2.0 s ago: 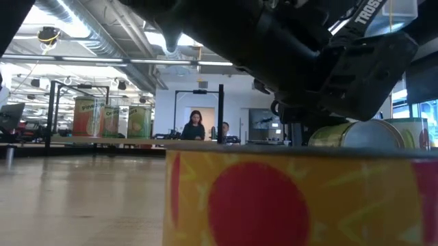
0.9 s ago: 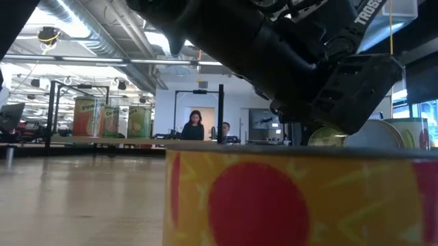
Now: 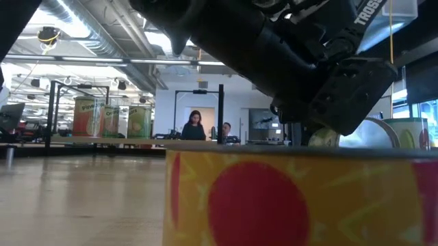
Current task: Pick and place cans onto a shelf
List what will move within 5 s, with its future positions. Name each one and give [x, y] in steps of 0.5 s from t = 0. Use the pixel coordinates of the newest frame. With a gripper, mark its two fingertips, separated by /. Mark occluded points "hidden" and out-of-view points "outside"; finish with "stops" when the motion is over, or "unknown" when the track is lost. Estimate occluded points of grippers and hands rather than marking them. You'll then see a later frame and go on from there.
green labeled can: [353, 143] [349, 142] [348, 139] [358, 132] [353, 114] [320, 55] [245, 18] [179, 32] [138, 46] [133, 80] [131, 117]
robot's left gripper: [344, 117]/[350, 119] [329, 113]/[334, 117] [329, 114]/[330, 115] [344, 105]/[344, 106] [334, 89]/[334, 89] [294, 27]/[294, 27] outside [162, 7]/[162, 7] [130, 25]/[130, 25] [129, 61]/[129, 61] [126, 97]/[126, 97]
robot's right gripper: [318, 162]/[317, 165] [317, 163]/[316, 165] [318, 163]/[317, 165] [317, 161]/[316, 163] [308, 150]/[307, 152] [286, 111]/[285, 113] [270, 52]/[269, 54] [267, 20]/[266, 22] [263, 15]/[263, 17] stops

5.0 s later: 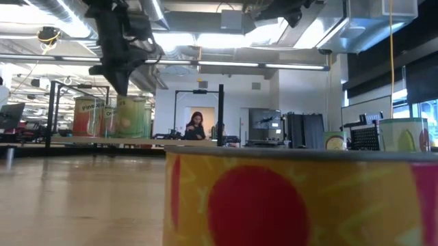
robot's left gripper: [126, 97]/[126, 97] [126, 101]/[126, 101] [125, 106]/[125, 106] [121, 107]/[121, 107] [122, 106]/[122, 106] [125, 105]/[125, 105] [126, 105]/[127, 105] [146, 68]/[147, 68] [167, 7]/[167, 4] outside [159, 2]/outside
robot's right gripper: [263, 15]/[263, 17] [263, 15]/[263, 17] [263, 15]/[263, 17] [263, 15]/[263, 18] [263, 15]/[263, 18] [263, 16]/[263, 18] [263, 16]/[263, 18] [273, 18]/[273, 20] [335, 13]/[334, 16] [361, 29]/[363, 31] [391, 78]/[391, 78]

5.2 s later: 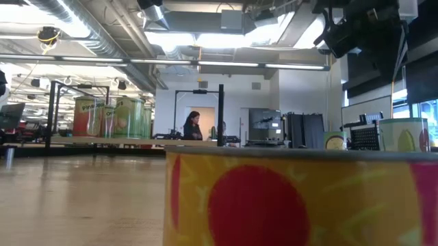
white mixed beans can: [404, 141] [404, 141] [404, 141] [404, 141] [404, 141] [407, 141] [409, 141] [379, 121] [308, 67] [242, 39] [208, 76]
robot's left gripper: [160, 2]/outside [160, 3]/outside [160, 3]/outside [160, 3]/outside [160, 3]/outside [160, 3]/outside [160, 3]/outside [160, 3]/outside [159, 3]/outside outside outside
robot's right gripper: [389, 81]/[389, 82] [388, 83]/[389, 85] [387, 83]/[388, 86] [384, 90]/[387, 93] [393, 107]/[395, 108] [396, 118]/[398, 118] [414, 132]/[415, 131] [381, 111]/[381, 111] [316, 40]/[316, 40] [245, 15]/[245, 15] [210, 60]/[210, 60]

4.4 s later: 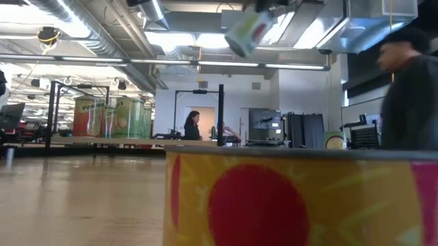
white mixed beans can: [249, 32] [215, 69] [180, 105] [192, 115] [198, 115] [203, 120] [209, 125] stops
robot's left gripper: outside outside outside outside outside outside outside outside outside [172, 20]/[172, 20] [178, 41]/[172, 39]
robot's right gripper: [257, 13]/[257, 13] [214, 47]/[214, 48] [191, 83]/[191, 83] [203, 93]/[203, 94] [211, 92]/[211, 93] [222, 110]/[222, 111] [225, 104]/[223, 107] [219, 65]/[217, 69] outside outside outside

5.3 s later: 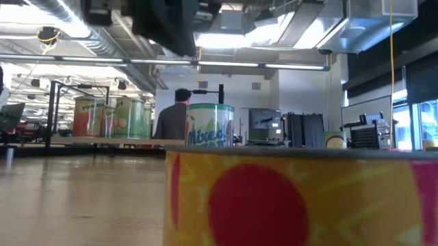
white mixed beans can: [210, 128] [210, 128] [210, 128] [208, 128] [209, 128] [211, 104] [204, 44] [185, 44] [180, 80] [175, 110] [173, 118]
robot's left gripper: [190, 49]/[182, 50] [197, 88]/[189, 89] [193, 87]/[186, 87] [195, 104]/[188, 105] [197, 112]/[190, 113] [190, 105]/[189, 105] [201, 20]/[201, 19] [191, 25]/[191, 25] [188, 66]/[188, 65] [185, 101]/[186, 101] [181, 109]/[181, 109]

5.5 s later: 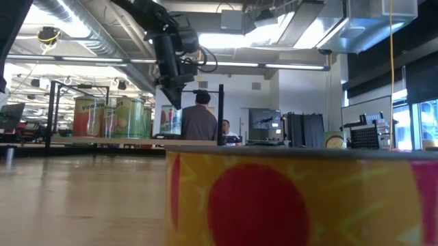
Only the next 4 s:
robot's left gripper: [180, 109]/[180, 110] [181, 113]/[181, 113] [180, 114]/[180, 114] [179, 114]/[180, 114] [180, 114]/[180, 114] [181, 112]/[182, 112] [188, 69]/[189, 69] [189, 41]/[189, 39] [181, 42]/[181, 41]
robot's right gripper: outside outside outside outside outside outside outside [280, 26]/[282, 27] [310, 81]/[313, 81]

